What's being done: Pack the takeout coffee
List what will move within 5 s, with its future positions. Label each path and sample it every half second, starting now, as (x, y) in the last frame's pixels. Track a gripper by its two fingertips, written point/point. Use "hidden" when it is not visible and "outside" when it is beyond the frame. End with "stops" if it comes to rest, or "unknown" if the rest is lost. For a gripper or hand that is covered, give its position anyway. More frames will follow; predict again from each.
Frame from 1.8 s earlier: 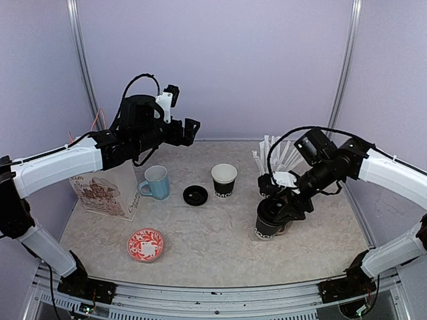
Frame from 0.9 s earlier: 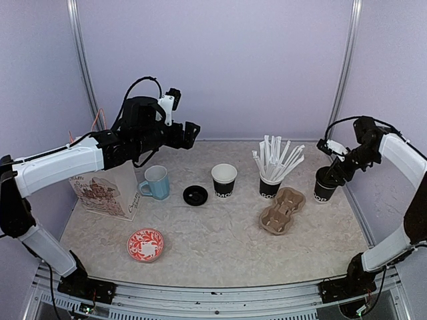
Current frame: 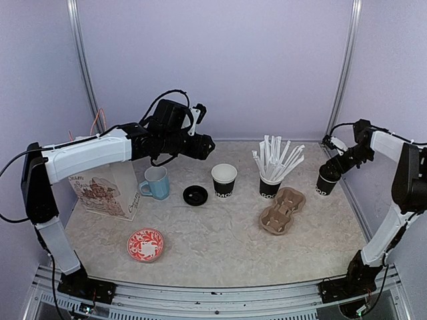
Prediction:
black paper cup with white interior: (224, 180) (224, 180) (222, 181) (224, 204) (221, 220) (221, 226) (223, 230) stops
robot's left gripper: (196, 142)/(214, 147) (211, 154)/(223, 157) (215, 174)/(215, 174) (217, 190)/(218, 190) (216, 212)/(217, 212) (218, 213)/(219, 214) (215, 215)/(222, 222) (202, 182)/(211, 189) (199, 196)/(206, 203) (201, 201)/(206, 204) (203, 202)/(204, 203)
robot's right gripper: (323, 173)/(336, 165) (319, 167)/(333, 156) (309, 173)/(320, 160) (310, 168)/(321, 155) (301, 172)/(310, 158) (299, 174)/(308, 160) (298, 175)/(307, 161) (298, 175)/(307, 160) (299, 176)/(309, 161) (299, 178)/(308, 163) (300, 180)/(309, 166)

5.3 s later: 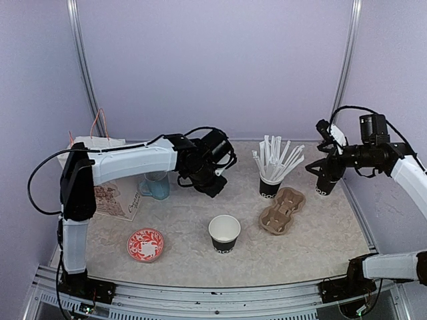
black plastic lid: (211, 185) (228, 136) (226, 133) (225, 131) (224, 132) (229, 158) (229, 212) (229, 220) (228, 221) stops
robot's left gripper: (215, 189)/(217, 190) (235, 143)/(236, 144) (228, 134)/(228, 134) (226, 130)/(226, 130) (226, 127)/(224, 127) (212, 129)/(219, 129) (169, 120)/(184, 120) (170, 121)/(184, 121) (171, 122)/(185, 121) (171, 122)/(185, 121) (173, 128)/(188, 128)
robot's right gripper: (306, 168)/(318, 149) (291, 143)/(295, 124) (244, 148)/(242, 125) (228, 145)/(228, 124) (226, 135)/(227, 120) (232, 161)/(234, 144) (234, 220)/(228, 203) (234, 227)/(228, 210) (233, 227)/(227, 210) (231, 230)/(227, 213) (229, 229)/(225, 212)

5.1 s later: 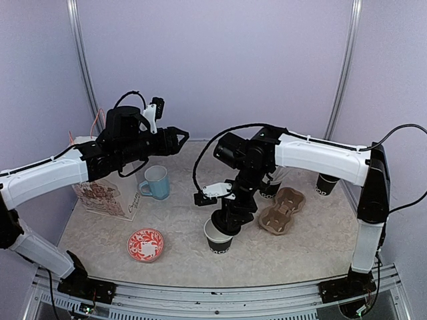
robot's left gripper: (173, 136)/(188, 135) (172, 193)/(177, 193) (195, 229)/(197, 229) (198, 232)/(200, 232) (200, 236)/(202, 236) (198, 233)/(201, 234) (187, 199)/(195, 201) (192, 209)/(206, 209) (193, 222)/(208, 220) (202, 226)/(215, 223) (205, 230)/(213, 228)
robot's right gripper: (229, 230)/(225, 212) (227, 223)/(222, 204) (227, 228)/(220, 208) (227, 230)/(221, 210) (226, 235)/(219, 215) (226, 240)/(216, 215) (230, 228)/(220, 197) (245, 217)/(245, 192) (244, 228)/(245, 212) (242, 233)/(242, 219) (241, 234)/(241, 221)

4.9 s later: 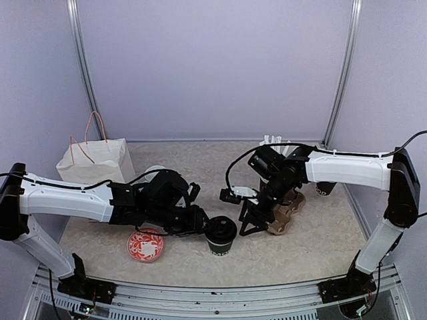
black paper cup with white interior: (220, 237) (222, 237) (224, 234) (226, 233) (226, 233) (226, 233) (227, 233) (230, 235) (231, 251) (230, 270) (232, 278)
black plastic lid: (221, 229) (222, 229) (224, 226) (226, 226) (227, 226) (227, 226) (228, 225) (224, 229) (215, 250) (212, 273) (215, 282)
robot's left gripper: (205, 230)/(213, 228) (207, 229)/(215, 228) (210, 227)/(217, 226) (206, 218)/(218, 219) (200, 217)/(211, 218) (202, 230)/(211, 229) (207, 231)/(216, 229) (203, 226)/(211, 225) (206, 228)/(214, 228) (196, 217)/(211, 217) (180, 202)/(196, 201)
robot's right gripper: (241, 234)/(241, 220) (239, 237)/(240, 225) (240, 241)/(242, 230) (242, 236)/(244, 223) (246, 220)/(248, 209) (244, 218)/(246, 210) (244, 225)/(245, 218) (244, 228)/(244, 222) (246, 227)/(246, 222) (250, 260)/(242, 236) (242, 289)/(231, 262)

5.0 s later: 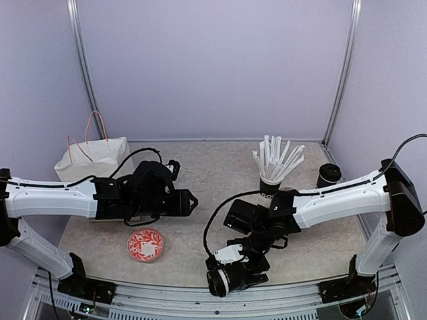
black paper cup with white interior: (232, 278) (229, 271) (229, 259) (229, 246) (227, 237) (215, 243) (203, 250) (202, 251) stops
black plastic lid: (216, 282) (210, 275) (211, 261) (211, 246) (211, 235) (205, 239) (199, 243) (200, 245) stops
robot's left gripper: (181, 202)/(197, 202) (176, 200)/(191, 201) (183, 203)/(196, 212) (200, 224)/(212, 237) (205, 226)/(216, 238) (198, 216)/(212, 230) (192, 236)/(206, 255) (200, 226)/(217, 254) (178, 218)/(202, 227) (177, 246)/(197, 248) (183, 248)/(200, 250)
robot's right gripper: (242, 288)/(231, 261) (236, 280)/(229, 260) (231, 253)/(225, 234) (232, 252)/(226, 233) (234, 252)/(228, 232) (246, 237)/(241, 211) (252, 229)/(250, 206) (252, 232)/(249, 209) (243, 238)/(242, 228) (226, 245)/(225, 238) (220, 248)/(218, 243)

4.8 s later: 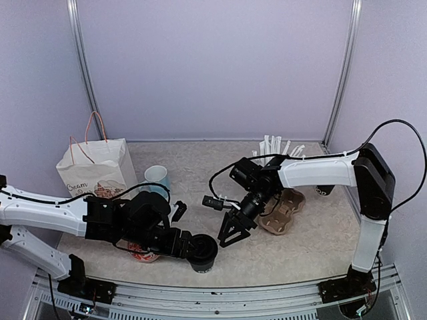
black paper cup with white interior: (202, 254) (202, 254) (201, 253) (200, 253) (197, 252) (197, 252) (197, 252) (197, 252) (197, 252) (198, 245) (198, 206)
black plastic lid: (202, 247) (202, 247) (200, 247) (199, 246) (197, 245) (197, 245) (197, 245) (197, 245) (197, 245) (197, 238) (198, 198)
robot's left gripper: (181, 249)/(199, 251) (183, 248)/(200, 249) (186, 246)/(201, 248) (185, 243)/(201, 245) (182, 206)/(208, 212) (181, 124)/(212, 136) (150, 109)/(179, 112) (151, 102)/(173, 105) (157, 110)/(182, 113) stops
robot's right gripper: (221, 246)/(220, 240) (219, 247)/(217, 243) (216, 246)/(216, 244) (216, 244)/(217, 242) (223, 230)/(222, 221) (234, 166)/(239, 137) (227, 189)/(223, 165) (207, 249)/(193, 219) (205, 256)/(192, 231) (202, 255)/(192, 235) (198, 224)/(193, 204)

